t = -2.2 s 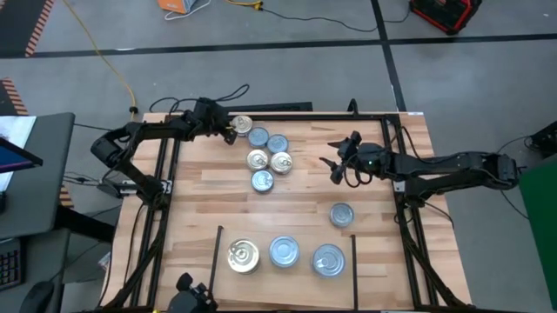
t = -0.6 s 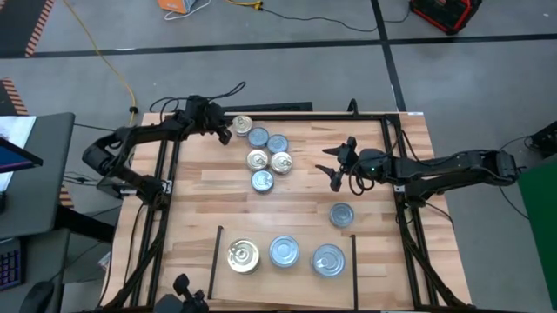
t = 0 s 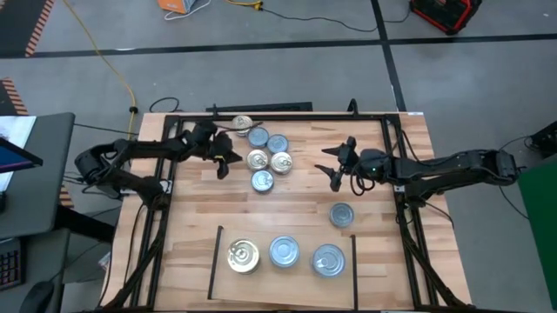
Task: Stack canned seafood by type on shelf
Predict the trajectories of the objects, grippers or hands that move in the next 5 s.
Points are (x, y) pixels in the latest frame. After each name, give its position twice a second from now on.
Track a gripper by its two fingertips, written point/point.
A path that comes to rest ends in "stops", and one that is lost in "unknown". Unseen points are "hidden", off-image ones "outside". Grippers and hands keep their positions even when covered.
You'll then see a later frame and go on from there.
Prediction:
gold-lidded can with blue label: (257, 160) (257, 160) (259, 158) (260, 156) (253, 159) (245, 163) (243, 166) (245, 163) (247, 159) (249, 156) (248, 166)
robot's left gripper: (242, 159)/(242, 159) (245, 155)/(247, 161) (247, 154)/(251, 162) (248, 154)/(252, 158) (244, 158)/(244, 158) (234, 160)/(234, 160) (233, 155)/(238, 160) (234, 155)/(246, 166) (238, 153)/(250, 164) (243, 152)/(249, 159) (242, 161)/(245, 173)

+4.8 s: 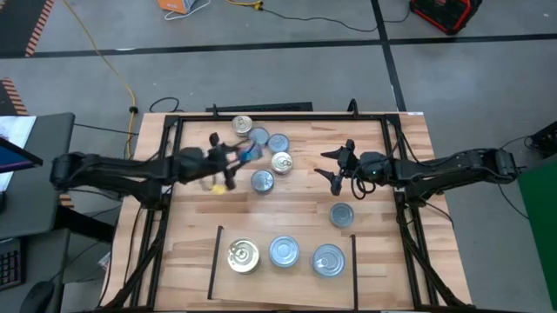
gold-lidded can with blue label: (251, 153) (243, 185) (236, 217) (229, 249) (234, 250) (238, 250) stops
robot's left gripper: (246, 149)/(250, 160) (248, 189)/(248, 202) (244, 210)/(245, 225) (226, 242)/(225, 254) (236, 250)/(234, 260) (241, 245)/(239, 256) (241, 248)/(237, 263) (240, 252)/(235, 269) (241, 251)/(236, 269) (242, 253)/(236, 271) (238, 256)/(232, 276)
robot's right gripper: (315, 169)/(321, 154) (315, 169)/(321, 154) (314, 172)/(320, 156) (314, 180)/(318, 164) stops

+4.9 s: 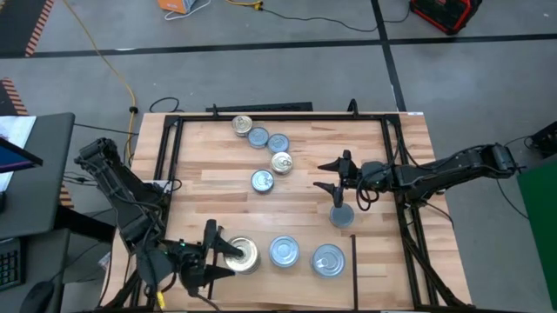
robot's left gripper: (240, 255)/(234, 273) (228, 214)/(228, 236) (228, 181)/(230, 200) (232, 166)/(235, 183) (238, 154)/(241, 170) (237, 130)/(243, 143) (237, 132)/(239, 143) (239, 130)/(240, 139) (238, 136)/(238, 137) (237, 144)/(237, 144) (232, 134)/(235, 143)
robot's right gripper: (313, 182)/(318, 167) (313, 182)/(318, 167) (313, 187)/(317, 172) (313, 186)/(317, 171) (311, 182)/(315, 166) (312, 170)/(318, 154) (313, 159)/(319, 144) stops

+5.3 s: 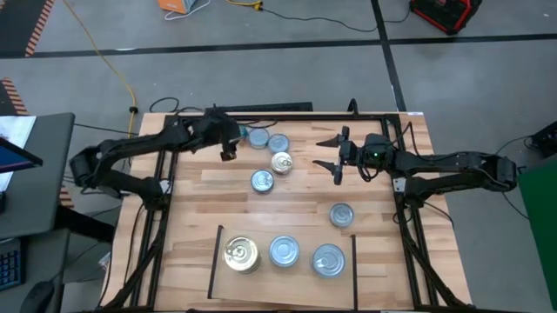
robot's left gripper: (235, 122)/(239, 139) (242, 124)/(241, 141) (236, 119)/(237, 136) (219, 119)/(222, 133) (222, 117)/(224, 132) (226, 120)/(227, 135) (230, 130)/(229, 141) (229, 126)/(229, 134) (219, 104)/(223, 112) (217, 99)/(223, 107) (225, 126)/(230, 134)
robot's right gripper: (312, 160)/(316, 143) (312, 163)/(315, 147) (313, 164)/(316, 148) (313, 167)/(315, 150) (312, 166)/(315, 150) (312, 166)/(315, 150) (312, 165)/(315, 149) (312, 165)/(315, 149) (313, 160)/(317, 144) (287, 157)/(292, 143) (257, 157)/(263, 143)

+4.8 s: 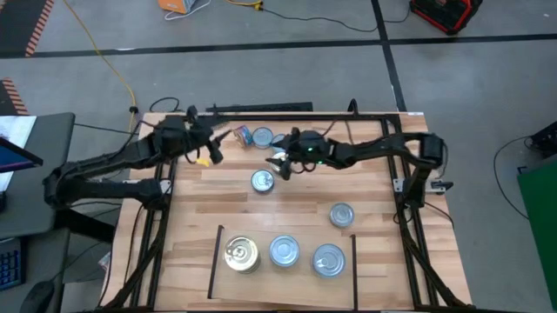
gold-lidded can with blue label: (243, 136) (243, 136) (243, 136) (242, 135) (241, 135) (240, 135) (239, 136) (231, 127) stops
robot's left gripper: (226, 120)/(231, 129) (227, 132)/(231, 141) (219, 133)/(225, 142) (219, 142)/(223, 151) (221, 151)/(223, 160) (220, 152)/(223, 161) (220, 153)/(223, 162) (219, 153)/(222, 162) (210, 137)/(215, 145) (214, 125)/(219, 129) (222, 110)/(228, 113)
robot's right gripper: (267, 159)/(272, 145) (242, 150)/(250, 137) (230, 143)/(239, 131) (235, 137)/(246, 128) (237, 141)/(249, 131) (231, 159)/(240, 147) (235, 144)/(247, 135) (223, 168)/(231, 156) (236, 175)/(244, 161) (261, 169)/(269, 153) (275, 174)/(284, 159)

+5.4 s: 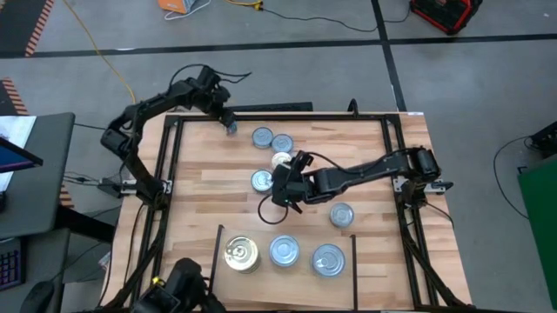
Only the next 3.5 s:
gold-lidded can with blue label: (229, 124) (222, 130) (210, 137) (204, 143) (202, 148) (201, 150) (208, 143) (223, 143)
robot's left gripper: (226, 116)/(232, 121) (216, 131)/(222, 136) (196, 122)/(204, 129) (195, 133)/(206, 143) (191, 139)/(202, 150) (194, 142)/(200, 149) (203, 140)/(205, 151) (218, 139)/(219, 152)
robot's right gripper: (276, 177)/(285, 162) (274, 178)/(283, 163) (273, 178)/(282, 163) (271, 179)/(279, 164) (268, 178)/(277, 162) (272, 179)/(280, 163) (303, 168)/(315, 154) (287, 167)/(296, 153)

